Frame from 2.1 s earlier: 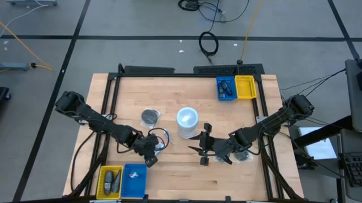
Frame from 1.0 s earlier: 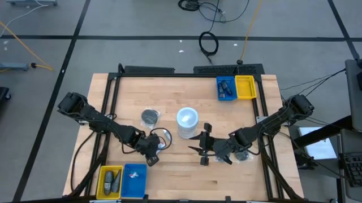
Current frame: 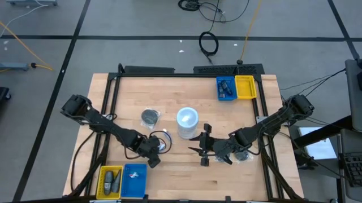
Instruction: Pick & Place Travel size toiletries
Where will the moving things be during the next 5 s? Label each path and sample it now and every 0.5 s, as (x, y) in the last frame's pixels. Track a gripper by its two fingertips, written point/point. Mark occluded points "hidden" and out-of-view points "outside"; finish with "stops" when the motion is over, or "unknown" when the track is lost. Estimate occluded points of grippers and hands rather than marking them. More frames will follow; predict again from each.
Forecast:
white toothpaste tube with red and blue label: (159, 147) (159, 147) (160, 148) (161, 151) (159, 155) (150, 162) (142, 171) (139, 172) (140, 174) (138, 174) (137, 173)
white toothpaste tube: (134, 175) (134, 175) (134, 175) (134, 175) (134, 175) (134, 175) (133, 178) (132, 182) stops
robot's left gripper: (151, 152)/(155, 159) (152, 152)/(156, 157) (151, 153)/(153, 156) (151, 155)/(152, 156) (151, 157)/(151, 158) (141, 166)/(141, 167) (131, 175)/(132, 177) (129, 177)/(129, 179) (129, 177)/(129, 179) (129, 175)/(131, 180) (147, 156)/(148, 162)

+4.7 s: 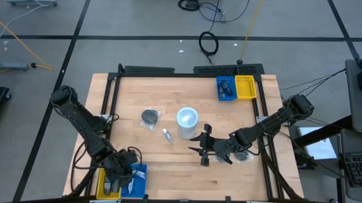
small white and blue tube: (168, 136) (168, 136) (168, 136) (168, 136) (168, 136) (168, 137) (168, 137) (167, 136) (163, 140) (153, 152) (141, 167)
robot's left gripper: (133, 171)/(134, 177) (153, 146)/(153, 152) (160, 131)/(160, 137) (163, 127)/(162, 133) (165, 128)/(163, 134) (166, 130)/(164, 135) (166, 131)/(164, 137) (163, 134)/(162, 135) (161, 137)/(160, 139) (150, 150)/(150, 151) (138, 166)/(138, 167)

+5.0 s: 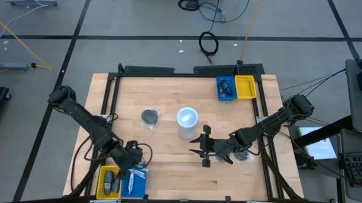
small white and blue tube: (141, 167) (138, 170) (135, 172) (134, 176) (137, 182) stops
robot's left gripper: (138, 166)/(138, 167) (132, 172)/(132, 173) (131, 172)/(131, 174) (132, 171)/(131, 175) (134, 165)/(134, 170) (141, 143)/(142, 148) (143, 130)/(143, 134) (143, 125)/(144, 131) (144, 117)/(145, 125) stops

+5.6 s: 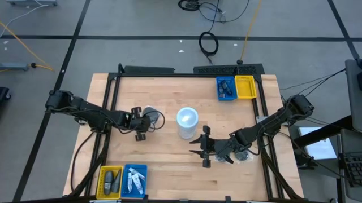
dark disc in clear wrapper: (151, 115) (151, 115) (151, 115) (151, 115) (151, 114) (152, 111) (152, 109) (152, 108) (152, 109) (152, 113) (157, 123)
dark disc in clear wrapper: (150, 116) (150, 116) (150, 116) (150, 116) (151, 114) (151, 111) (151, 109) (150, 107) (149, 106) (146, 109) (145, 109)
robot's left gripper: (146, 124)/(146, 124) (149, 126)/(149, 126) (149, 123)/(149, 129) (149, 120)/(149, 128) (147, 118)/(148, 125) (148, 114)/(149, 121) (154, 120)/(154, 126) (152, 118)/(152, 122) (150, 120)/(150, 120) (156, 120)/(156, 120) (156, 116)/(156, 116)

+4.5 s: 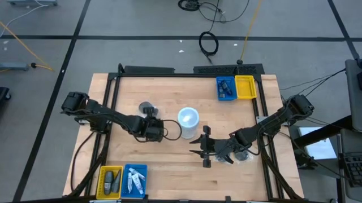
dark disc in clear wrapper: (152, 113) (157, 123) (162, 132) (166, 136) (169, 138) (173, 140) (179, 139) (180, 139) (179, 133) (199, 112) (218, 90)
robot's left gripper: (156, 120)/(156, 120) (156, 116)/(156, 116) (161, 124)/(161, 124) (164, 133)/(164, 133) (170, 139)/(170, 139) (171, 139)/(171, 139) (174, 135)/(174, 135) (175, 135)/(175, 135) (172, 130)/(173, 135) (160, 123)/(161, 128) (156, 122)/(157, 127)
robot's right gripper: (189, 150)/(190, 143) (189, 150)/(190, 144) (187, 150)/(187, 143) (183, 148)/(184, 140) (181, 142)/(181, 134) (179, 143)/(179, 130) (179, 145)/(178, 134) (179, 140)/(179, 139) (181, 134)/(181, 133) (199, 115)/(199, 114) (221, 94)/(222, 94)

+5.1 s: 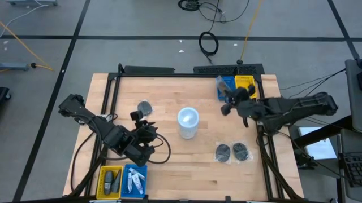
dark disc in clear wrapper: (222, 86) (230, 77) hidden hidden hidden hidden hidden hidden hidden hidden hidden
robot's left gripper: (155, 122)/(157, 127) (156, 123)/(158, 128) (156, 123)/(158, 128) (156, 124)/(158, 128) (156, 124)/(158, 128) (155, 123)/(157, 127) (145, 112)/(147, 116) (137, 107)/(140, 110) (136, 107)/(139, 109) (136, 109)/(138, 111) (135, 109)/(138, 111)
robot's right gripper: (225, 90)/(226, 90) (237, 81)/(237, 81) (242, 81)/(243, 80) (249, 83)/(249, 83) (247, 83)/(249, 82) (247, 82)/(252, 80) (242, 83)/(249, 80) (240, 80)/(247, 78) (233, 80)/(239, 77) (231, 82)/(237, 78) (230, 82)/(236, 79)

